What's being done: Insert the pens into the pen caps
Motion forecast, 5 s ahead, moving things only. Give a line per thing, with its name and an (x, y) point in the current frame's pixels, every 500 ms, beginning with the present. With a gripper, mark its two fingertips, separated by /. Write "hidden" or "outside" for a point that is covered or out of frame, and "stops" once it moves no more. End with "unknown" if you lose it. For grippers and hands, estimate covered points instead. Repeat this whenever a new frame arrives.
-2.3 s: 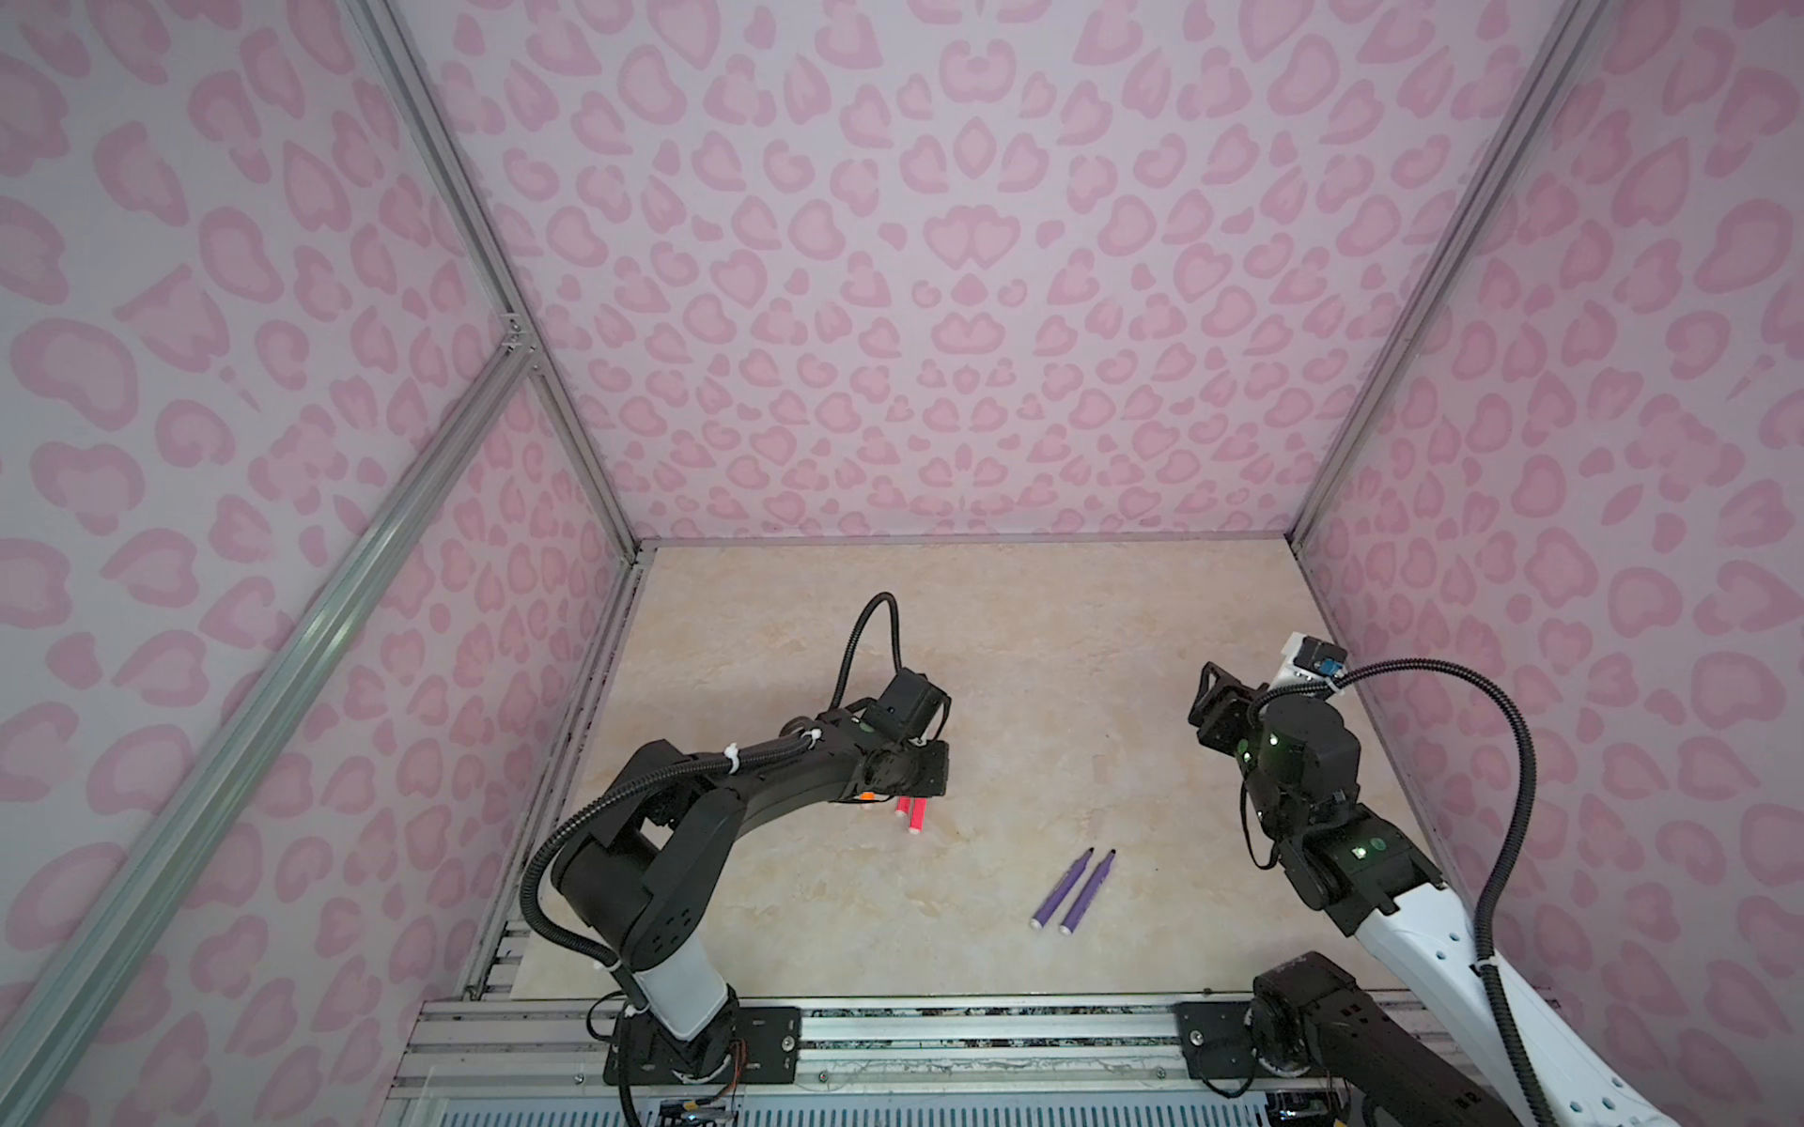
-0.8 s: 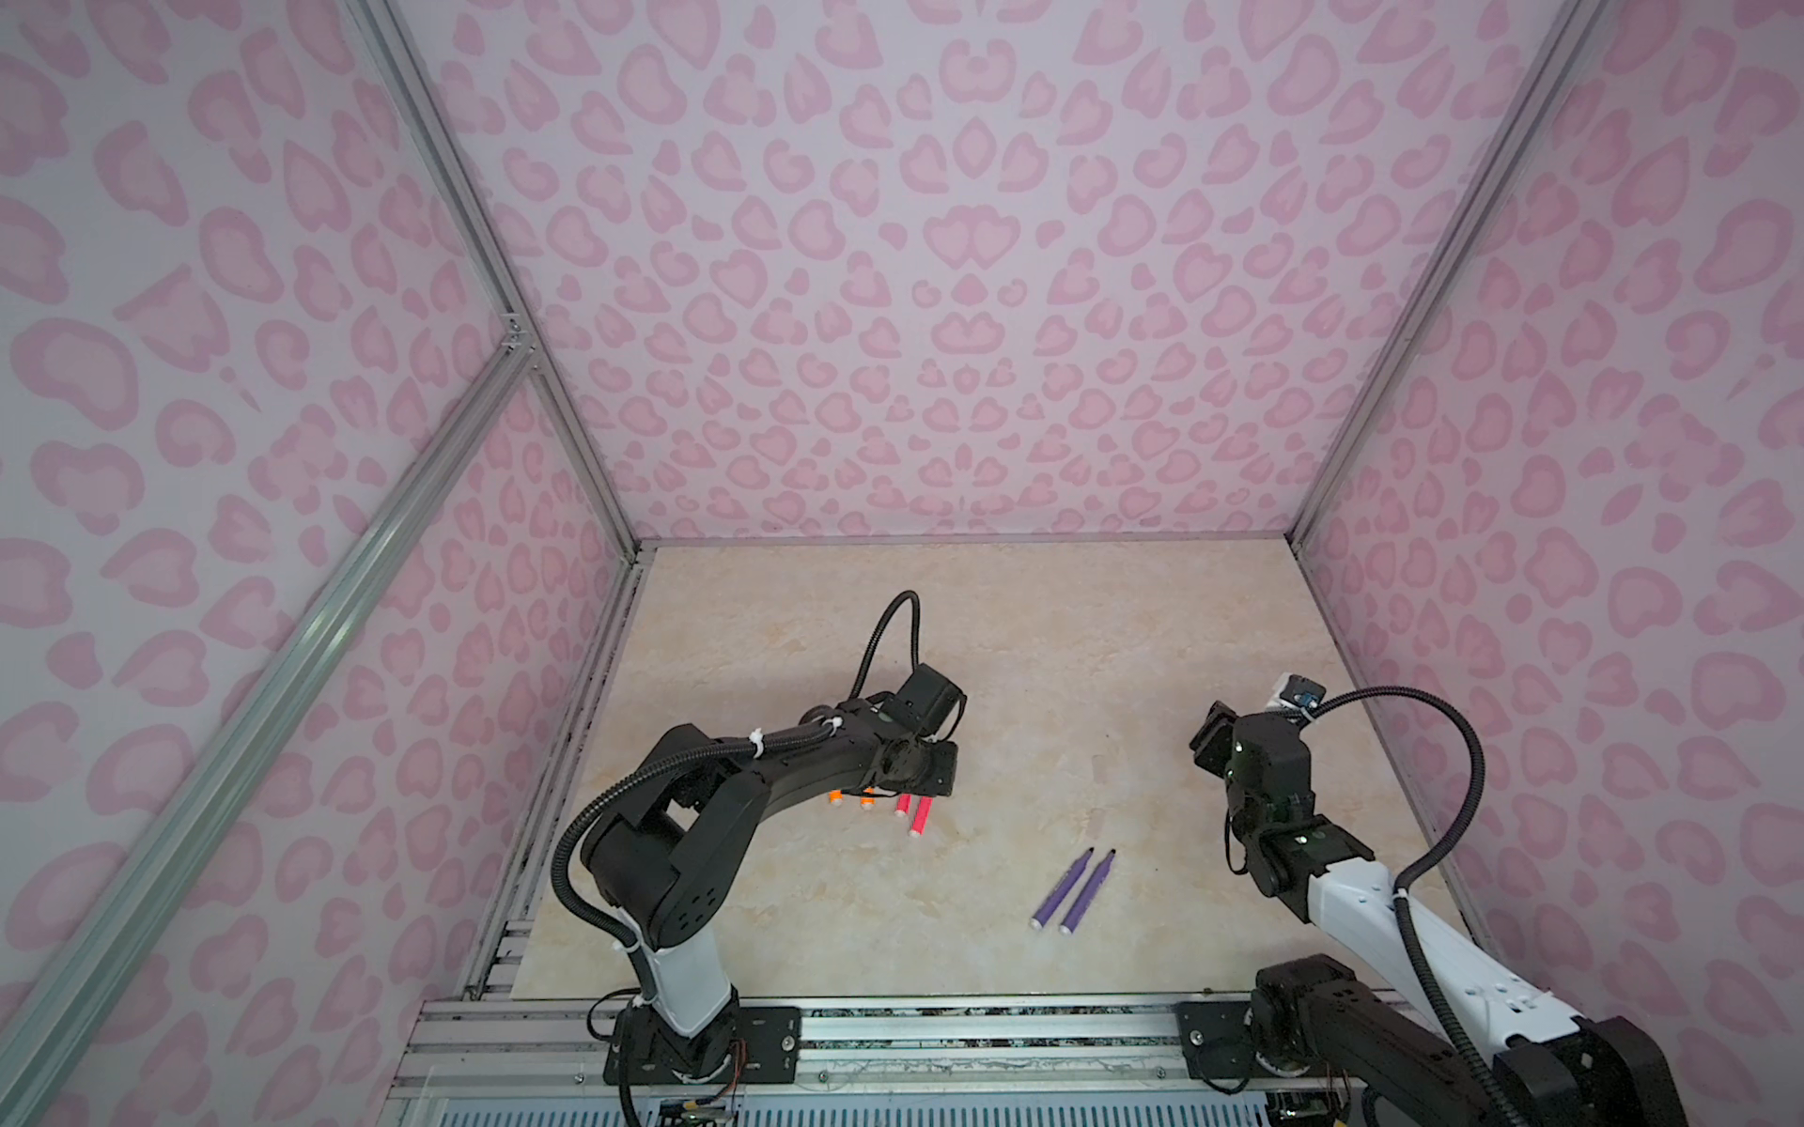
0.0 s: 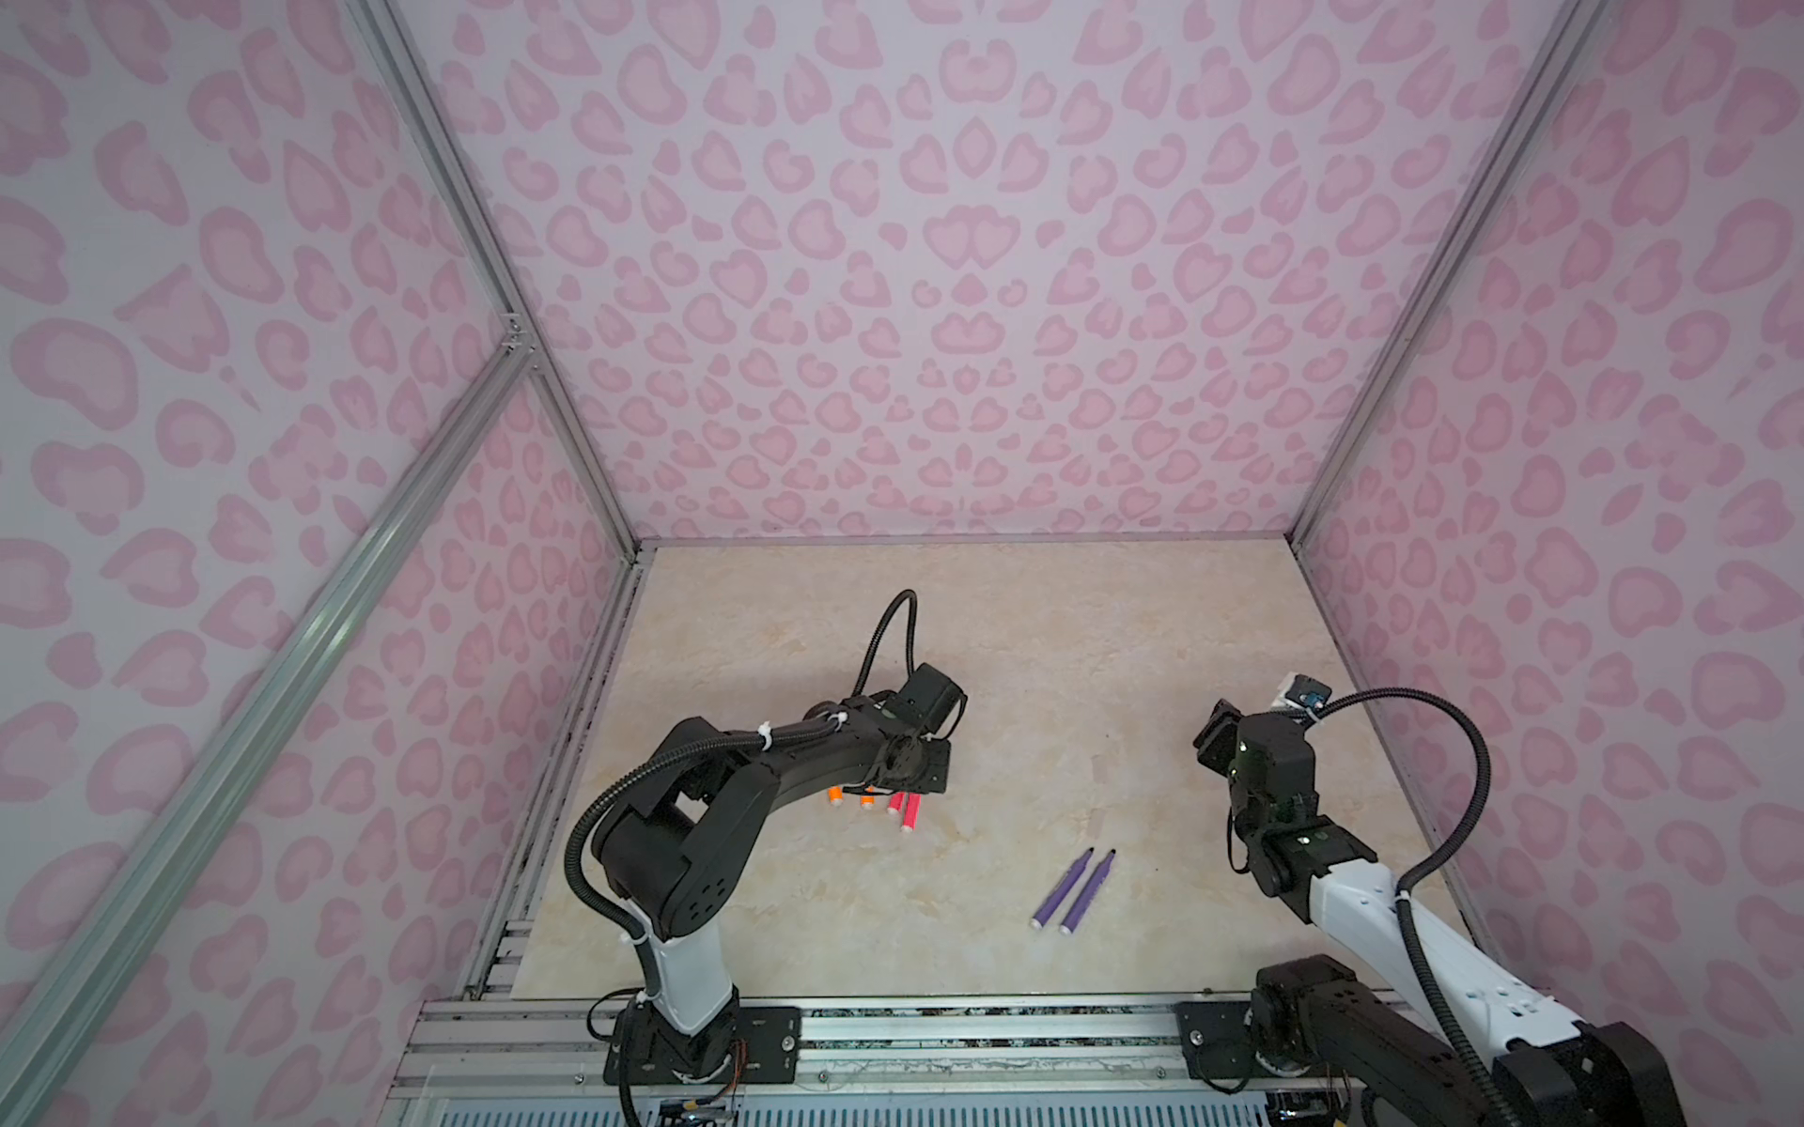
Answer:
robot's left gripper: (916, 773)/(925, 774) (907, 771)/(920, 772) (930, 765)/(952, 772) (1031, 833)/(1053, 853) (1046, 865)/(1066, 889) (1047, 873)/(1066, 898) (1040, 869)/(1061, 895) (1044, 867)/(1065, 892) (1059, 864)/(1074, 881) (1050, 870)/(1055, 875) (962, 776)/(970, 780)
robot's right gripper: (1221, 704)/(1267, 729) (1222, 706)/(1267, 731) (1219, 708)/(1265, 732) (1219, 708)/(1265, 733) (1218, 708)/(1263, 734) (1219, 707)/(1264, 732) (1219, 707)/(1263, 733) (1220, 706)/(1264, 732) (1219, 706)/(1264, 732) (1221, 707)/(1265, 733) (1115, 695)/(1161, 703)

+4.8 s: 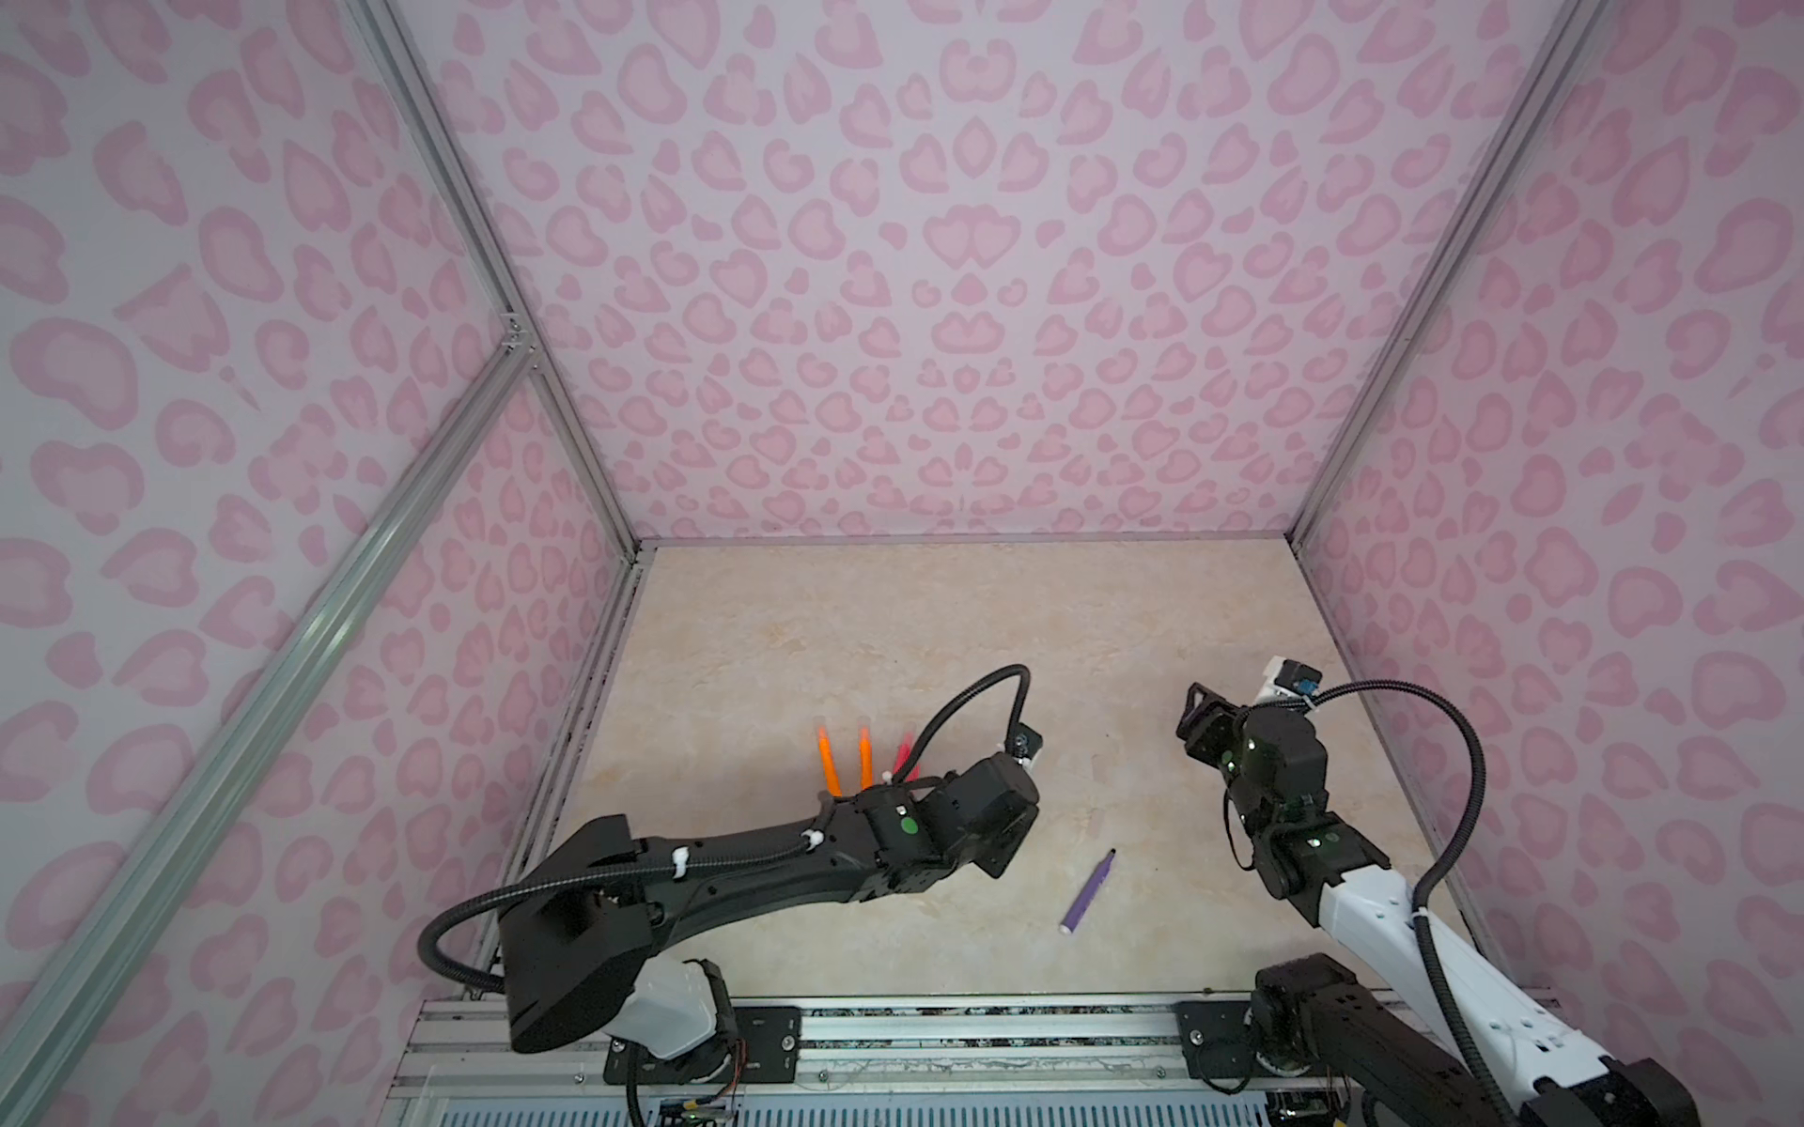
purple pen: hidden (944, 775) (944, 780) (935, 790) (931, 792) (933, 792) (928, 792) (905, 765) (914, 764) stops
robot's left gripper: (1000, 804)/(1007, 809) (941, 763)/(949, 766) (958, 770)/(965, 774) (953, 777)/(961, 780) (949, 776)/(957, 780) (948, 776)/(964, 785) (948, 780)/(956, 784) (907, 749)/(917, 751) (920, 754)/(929, 757) stops
robot's right gripper: (1191, 688)/(1235, 709) (993, 744)/(1037, 734) (943, 745)/(971, 739) (934, 739)/(956, 736) (935, 740)/(940, 739) (931, 739)/(937, 738) (926, 743)/(936, 741) (1027, 723)/(1074, 733) (1104, 749)/(1143, 760) (1086, 797)/(1118, 802) (1087, 812)/(1112, 815)

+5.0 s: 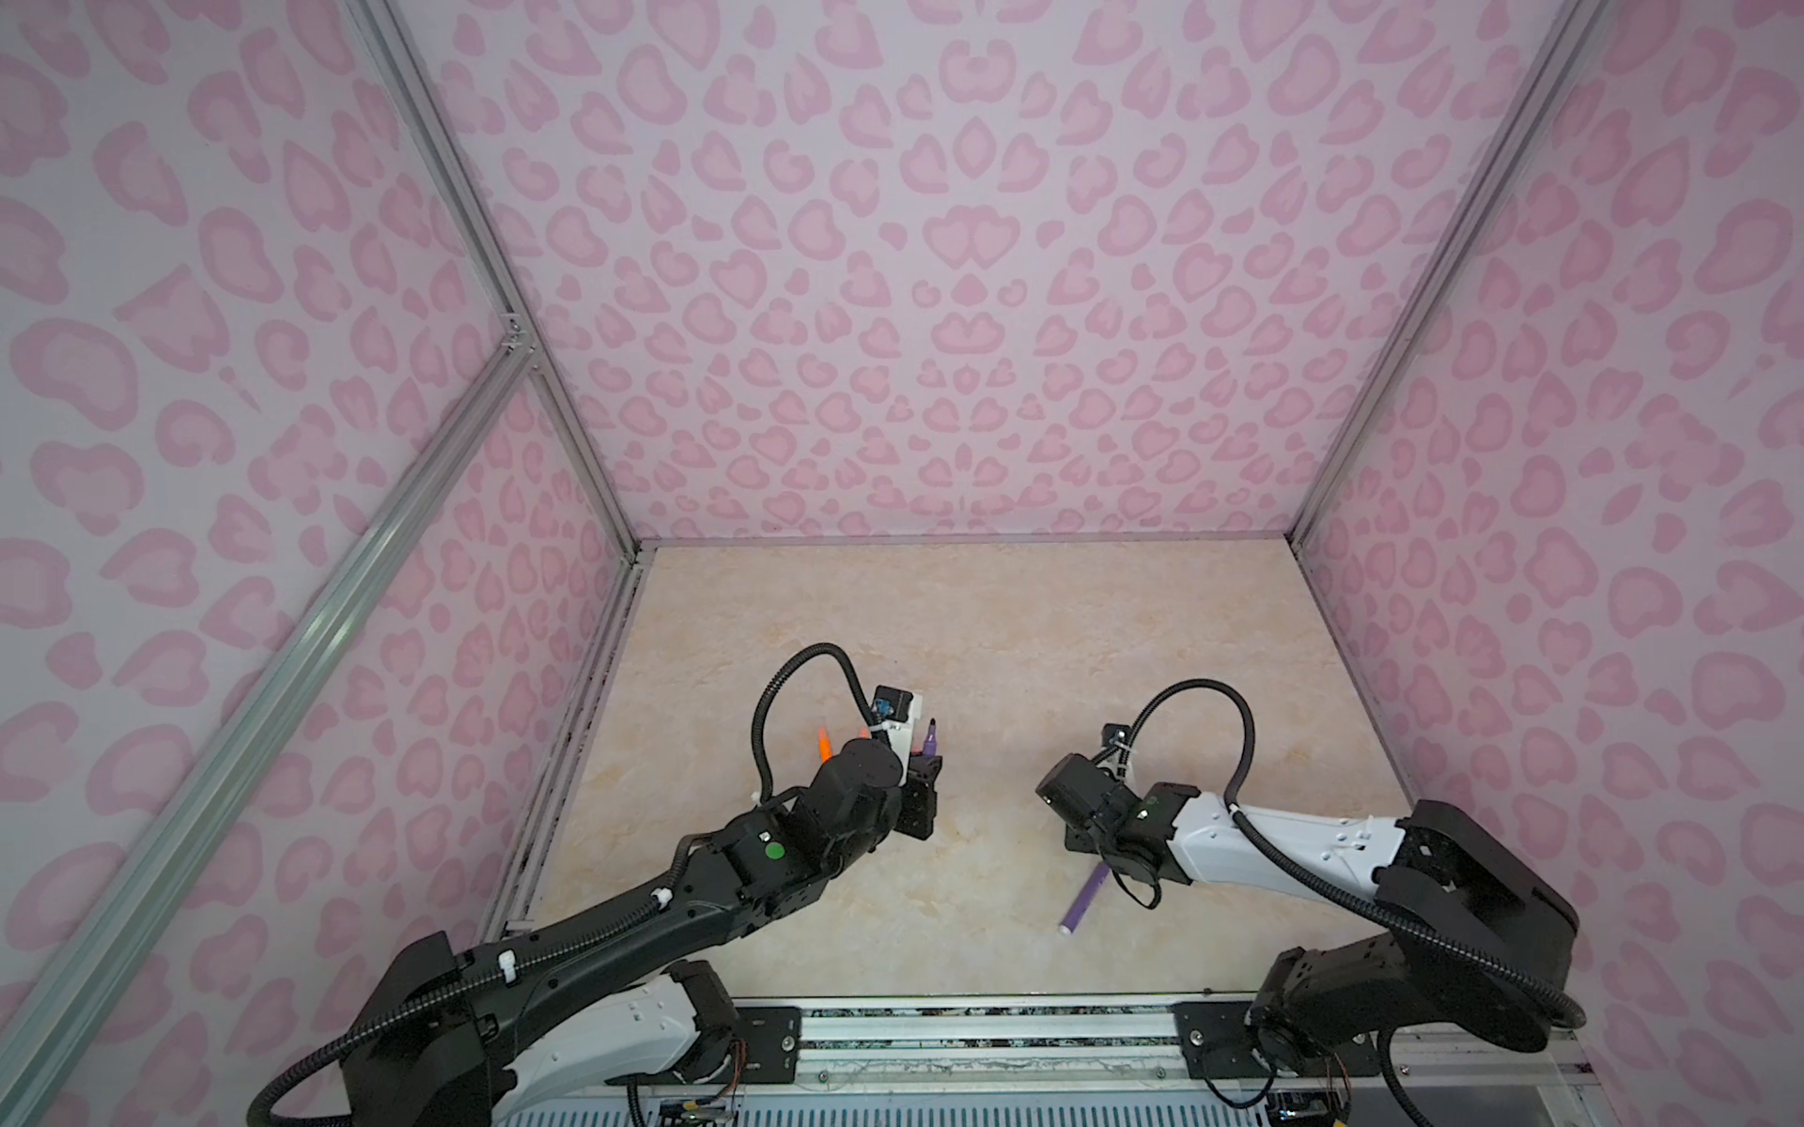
purple pen: (927, 769) (927, 769) (927, 766) (922, 765) (928, 769) (947, 781) (958, 791) stops
clear pen cap: hidden hidden hidden hidden hidden (1034, 685) (1019, 696) (1004, 708) (991, 718) (977, 725) (968, 728)
robot's left gripper: (930, 758)/(939, 761) (930, 758)/(940, 761) (930, 757)/(939, 760) (929, 756)/(939, 759) (926, 754)/(935, 757) (951, 769)/(960, 773) (967, 778)/(975, 784) (981, 786)/(988, 792) (984, 791)/(991, 797) (982, 789)/(989, 795) (971, 782)/(978, 787)
robot's right gripper: (1087, 812)/(1112, 815) (1087, 818)/(1105, 820) (1092, 821)/(1110, 824) (1102, 819)/(1105, 820) (1081, 708)/(1086, 709) (1072, 666)/(1076, 667) (1017, 690)/(1021, 690) (999, 716)/(1002, 715) (988, 717)/(992, 716) (974, 721)/(978, 719) (965, 723)/(969, 722)

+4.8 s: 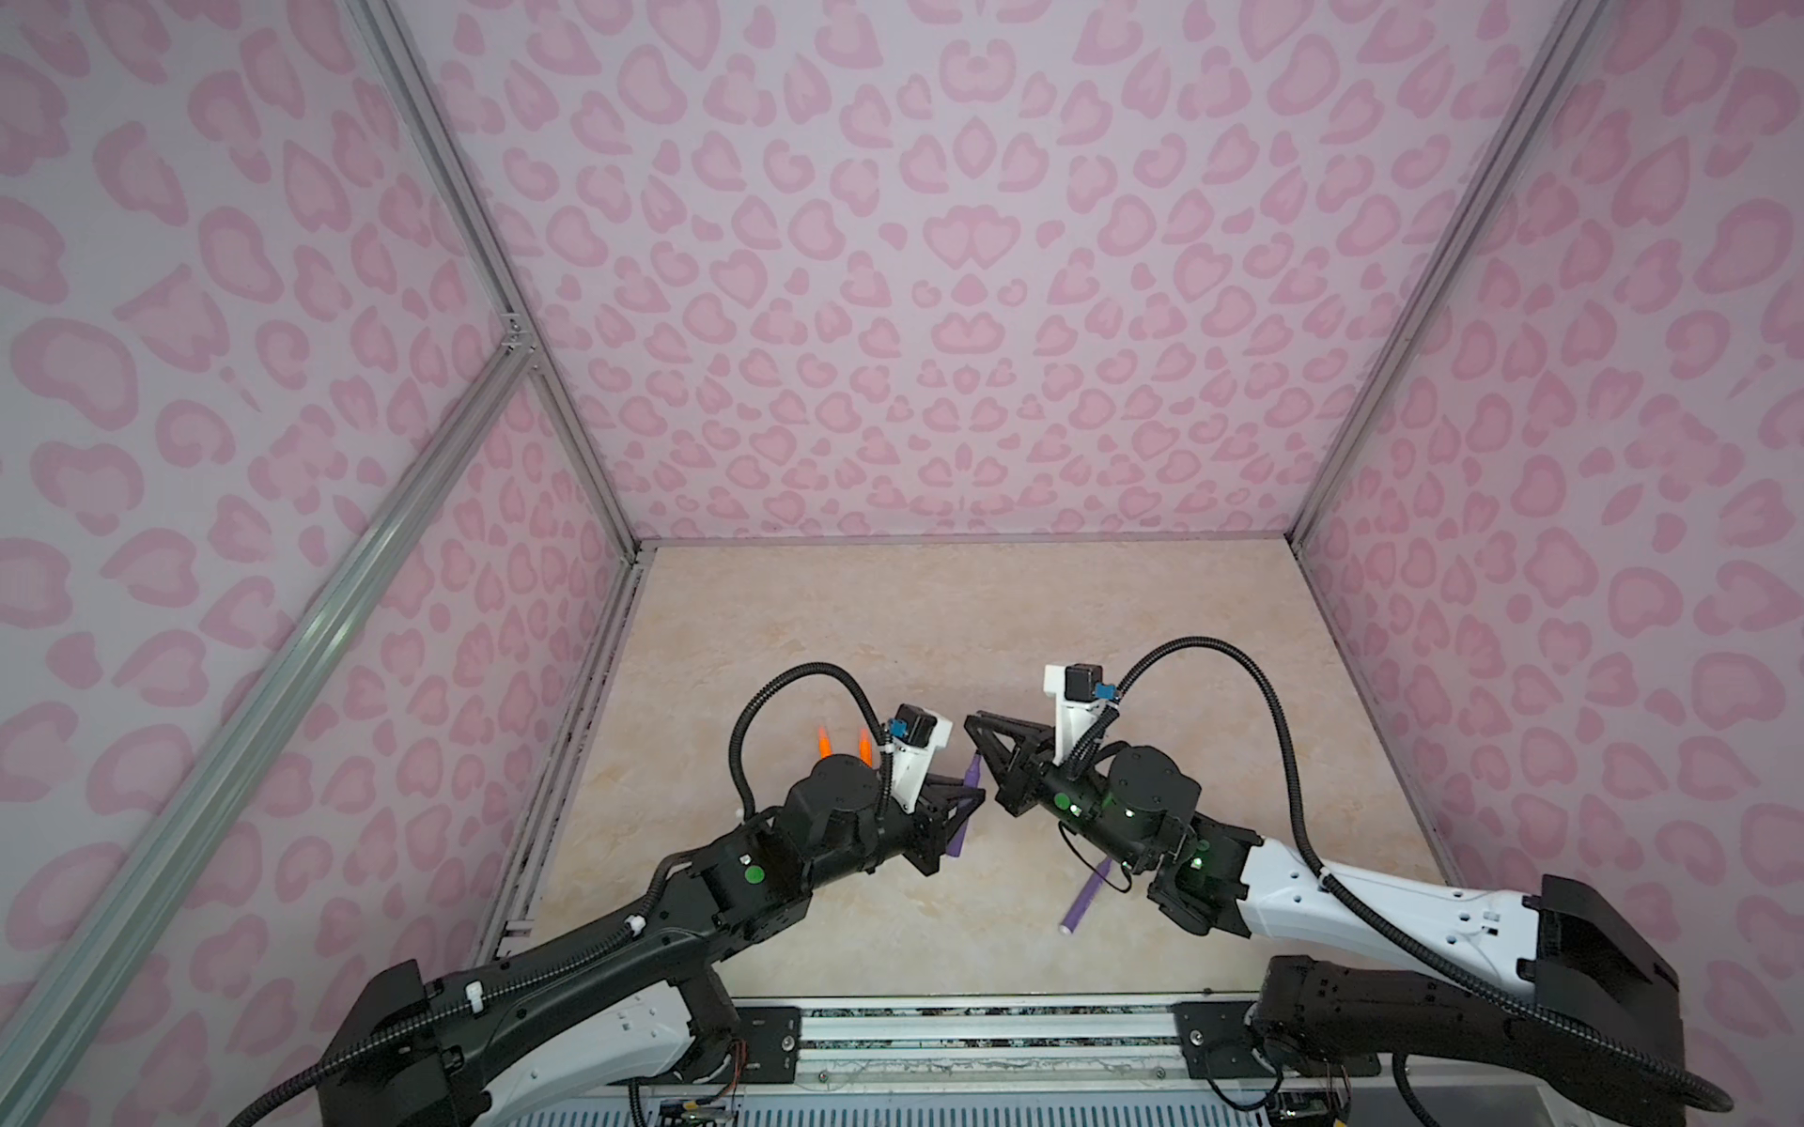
purple pen: (967, 803) (961, 797) (953, 809) (953, 801) (954, 794) (969, 792) (967, 789) (960, 789) (949, 798) (941, 814) (937, 832)
clear pen cap: (970, 727) (967, 730) (961, 752) (960, 752) (960, 752) (984, 741) (981, 741) (976, 743) (961, 753) (946, 769) (944, 787)
robot's left gripper: (975, 787)/(983, 793) (971, 780)/(979, 786) (962, 787)/(969, 792) (960, 786)/(967, 791) (964, 777)/(972, 782) (982, 780)/(991, 785) (976, 778)/(985, 783) (973, 775)/(982, 780) (956, 779)/(964, 784) (951, 794)/(958, 799) (944, 809)/(952, 814)
robot's right gripper: (968, 722)/(972, 720) (968, 723)/(971, 722) (962, 746)/(966, 744) (960, 746)/(964, 744) (952, 721)/(984, 714) (957, 714)/(987, 710) (966, 715)/(979, 713) (963, 715)/(966, 715) (939, 722)/(945, 721) (940, 742)/(946, 741) (935, 762)/(942, 762)

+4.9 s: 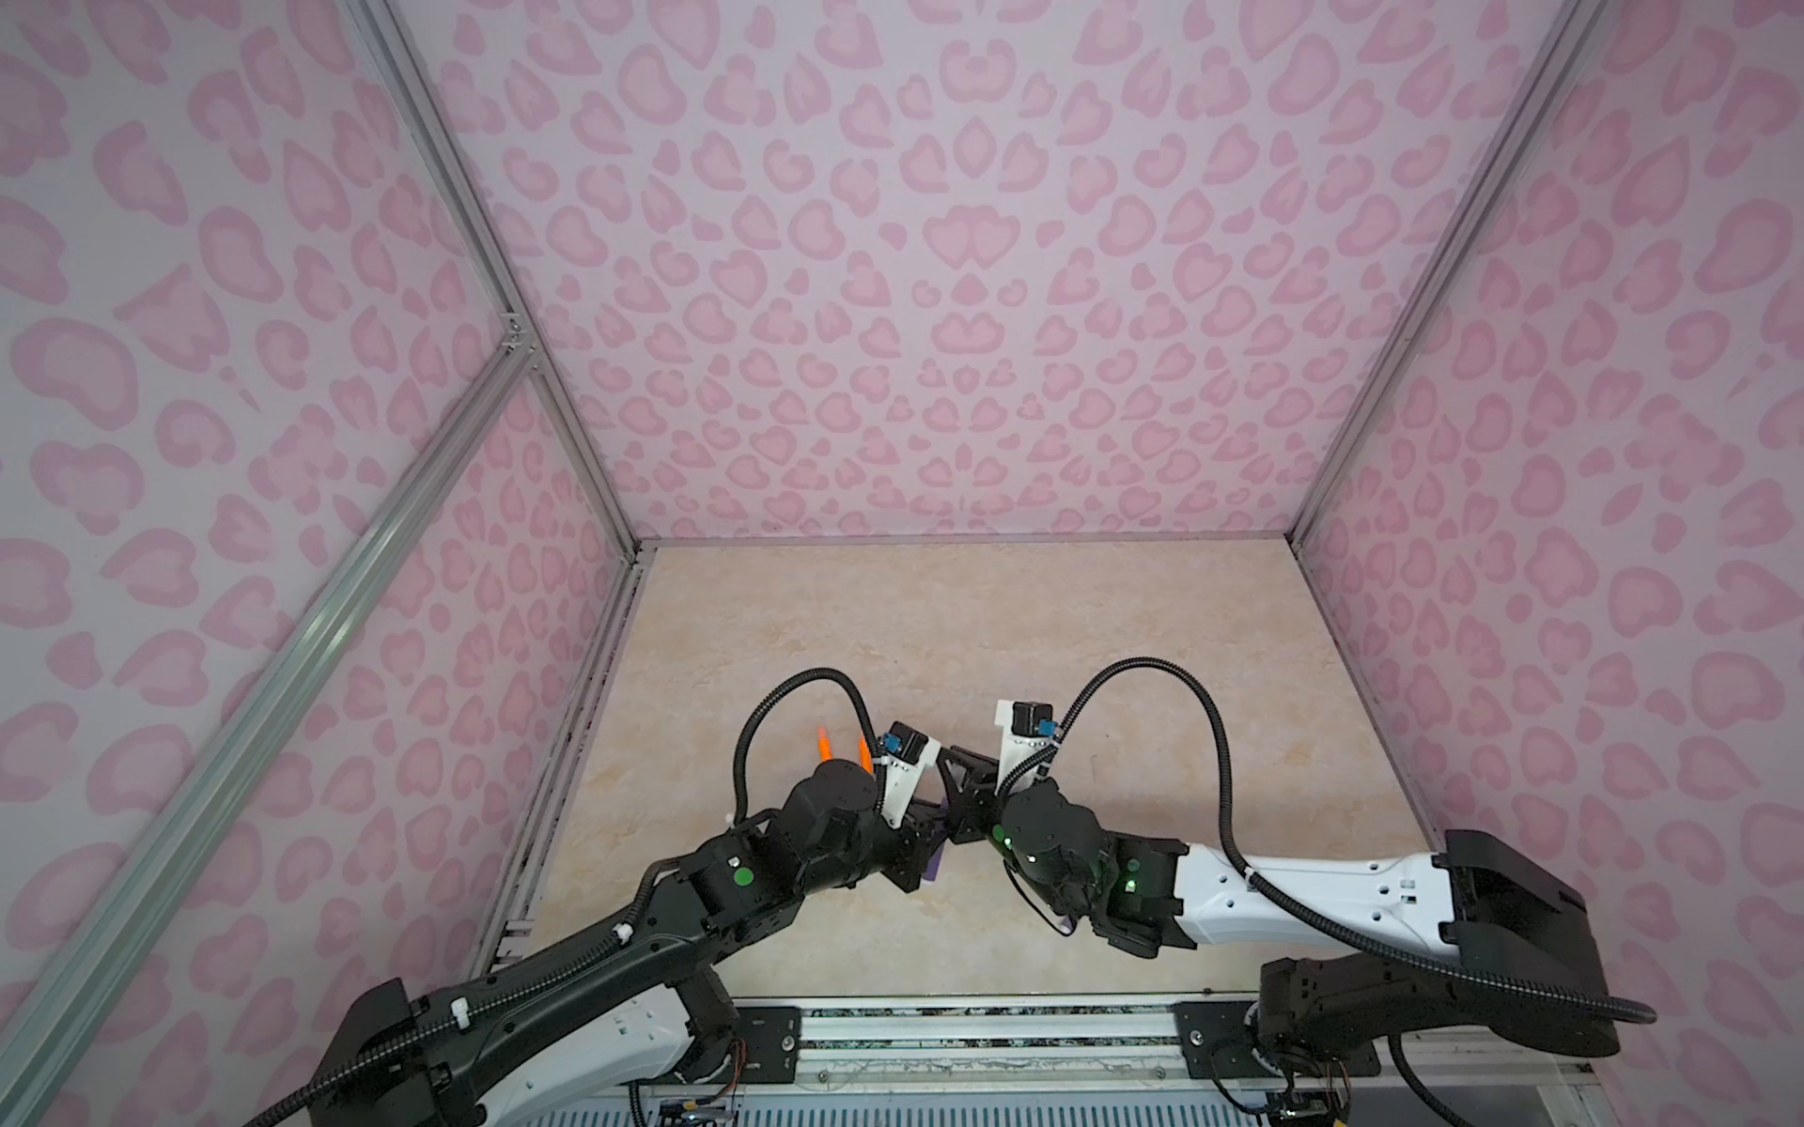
purple pen: (939, 828) (933, 842) (930, 866) (926, 809) (922, 757) (925, 771) (928, 785) stops
clear pen cap: (944, 783) (944, 797) (944, 821) (933, 769) (922, 718) hidden hidden hidden hidden hidden (939, 764)
robot's left gripper: (947, 807)/(955, 812) (938, 821)/(946, 826) (938, 843)/(946, 848) (925, 772)/(934, 775) (928, 754)/(937, 755) (938, 774)/(948, 776) (937, 785)/(947, 787) (933, 786)/(943, 788) (928, 784)/(944, 787) (952, 782)/(978, 793) (1065, 862)/(1087, 888)
robot's right gripper: (937, 759)/(943, 758) (934, 780)/(941, 780) (940, 804)/(946, 804) (940, 800)/(980, 797) (1080, 729)/(1127, 744) (1262, 736)/(1320, 773) (1219, 743)/(1276, 772) stops

